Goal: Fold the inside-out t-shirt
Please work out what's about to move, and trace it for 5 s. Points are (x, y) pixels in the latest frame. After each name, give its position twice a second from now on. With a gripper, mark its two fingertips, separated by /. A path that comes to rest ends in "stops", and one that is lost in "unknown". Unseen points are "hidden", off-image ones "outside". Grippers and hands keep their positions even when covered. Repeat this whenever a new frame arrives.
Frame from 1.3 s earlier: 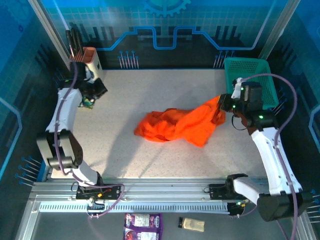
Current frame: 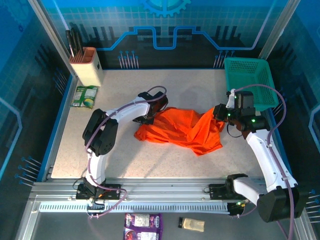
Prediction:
orange t-shirt: (183, 128) (183, 128) (183, 128) (183, 128) (180, 111) (177, 93) (178, 110) (179, 127) (180, 114) (181, 101) (182, 93)
robot's left gripper: (136, 119)/(141, 121) (140, 120)/(149, 122) (136, 121)/(144, 126) (139, 122)/(141, 123) (122, 97)/(123, 97) (86, 72)/(86, 72) (125, 87)/(125, 87) (127, 106)/(127, 106) (126, 107)/(126, 107) (126, 103)/(126, 103) (122, 58)/(122, 58)
robot's right gripper: (215, 110)/(215, 110) (215, 110)/(215, 110) (215, 110)/(215, 110) (215, 110)/(215, 110) (227, 88)/(227, 88) (254, 75)/(254, 75) (230, 88)/(232, 89) (203, 112)/(210, 112) (183, 141)/(190, 138) (194, 122)/(194, 122) (233, 58)/(234, 58)

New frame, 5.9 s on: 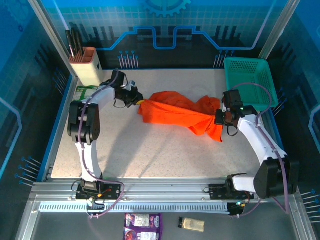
orange t-shirt: (182, 113) (182, 113) (182, 113) (183, 113) (183, 113) (182, 113) (184, 112) (187, 104) (193, 77) (176, 85) (186, 87)
robot's left gripper: (144, 101)/(144, 101) (140, 110)/(144, 107) (149, 111)/(154, 109) (147, 113)/(154, 113) (151, 115)/(155, 115) (150, 111)/(153, 112) (151, 113)/(153, 113) (145, 94)/(145, 94) (141, 72)/(141, 72) (113, 46)/(114, 45) (103, 52)/(103, 52)
robot's right gripper: (221, 119)/(221, 120) (221, 118)/(221, 119) (220, 119)/(220, 119) (219, 119)/(220, 119) (219, 119)/(220, 119) (219, 119)/(220, 119) (219, 117)/(219, 117) (223, 104)/(223, 104) (266, 44)/(266, 44) (247, 64)/(247, 64) (268, 62)/(269, 62)

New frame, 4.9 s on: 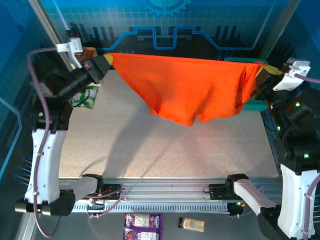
orange t-shirt: (187, 86) (180, 95) (172, 117) (173, 120) (173, 119) (173, 118) (173, 118) (173, 118) (172, 119) (173, 111) (174, 104)
robot's left gripper: (110, 55)/(110, 55) (112, 43)/(113, 43) (123, 72)/(127, 71) (133, 107)/(139, 107) (128, 141)/(135, 139) (130, 144)/(131, 144) (121, 135)/(121, 135) (125, 123)/(125, 122) (120, 140)/(120, 140) (118, 143)/(118, 143) (118, 129)/(118, 129)
robot's right gripper: (264, 65)/(265, 65) (239, 43)/(239, 43) (202, 69)/(207, 69) (192, 107)/(198, 108) (180, 142)/(187, 142) (181, 146)/(187, 146) (191, 142)/(197, 144) (195, 139)/(201, 140) (202, 159)/(209, 161) (204, 167)/(210, 169) (210, 147)/(210, 147)

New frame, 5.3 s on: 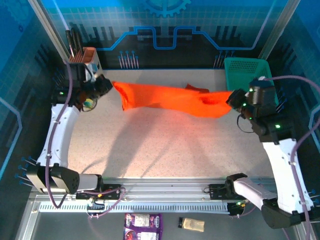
orange t-shirt: (175, 99) (177, 96) (172, 102) (179, 66) (173, 94) (171, 107) (171, 107) (171, 107) (171, 107) (171, 98) (170, 90)
robot's left gripper: (111, 86)/(111, 86) (104, 71)/(104, 71) (108, 54)/(108, 53) (96, 26)/(96, 26) (114, 106)/(114, 106) (124, 128)/(124, 128) (117, 130)/(122, 127) (123, 137)/(127, 135) (125, 134)/(125, 134) (114, 85)/(115, 85) (87, 48)/(87, 48)
robot's right gripper: (233, 95)/(233, 95) (263, 80)/(263, 80) (247, 54)/(247, 54) (253, 35)/(254, 35) (230, 106)/(231, 106) (216, 128)/(216, 128) (216, 126)/(216, 126) (216, 126)/(216, 126) (216, 126)/(217, 126) (252, 73)/(252, 73) (269, 57)/(270, 57)

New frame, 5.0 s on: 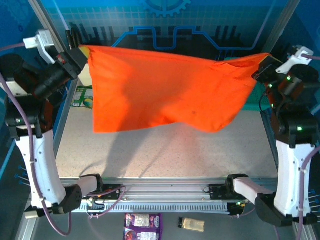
orange t-shirt: (170, 90) (170, 97) (170, 105) (167, 116) (165, 125) (164, 125) (164, 124) (163, 123) (163, 122) (163, 122) (163, 118)
robot's left gripper: (87, 48)/(87, 48) (85, 60)/(85, 60) (74, 55)/(74, 55) (107, 75)/(107, 75) (113, 79)/(118, 75) (126, 123)/(132, 119) (126, 126)/(132, 122) (124, 126)/(130, 123) (123, 129)/(129, 126) (121, 132)/(127, 129) (123, 117)/(128, 114)
robot's right gripper: (269, 57)/(269, 57) (294, 69)/(294, 69) (302, 54)/(303, 54) (220, 60)/(220, 60) (196, 74)/(203, 76) (181, 87)/(187, 90) (178, 88)/(182, 90) (170, 79)/(171, 80) (175, 81)/(181, 84) (185, 90)/(191, 94) (195, 87)/(200, 91)

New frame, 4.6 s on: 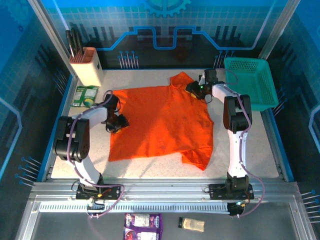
orange t-shirt: (163, 121) (163, 117) (163, 113) (163, 113) (165, 113) (166, 116) stops
robot's left gripper: (121, 130)/(126, 127) (123, 114)/(128, 111) (127, 108)/(132, 105) (156, 141)/(158, 141) (174, 146)/(175, 146) (185, 147)/(185, 147) (182, 154)/(182, 154) (180, 144)/(180, 144) (150, 137)/(151, 137) (115, 146)/(119, 143) (111, 149)/(114, 145)
robot's right gripper: (186, 91)/(191, 95) (196, 86)/(201, 90) (192, 88)/(198, 91) (194, 147)/(201, 149) (188, 159)/(195, 162) (193, 161)/(203, 165) (198, 161)/(208, 165) (200, 163)/(207, 166) (201, 167)/(205, 169) (203, 165)/(203, 165) (202, 163)/(203, 164)

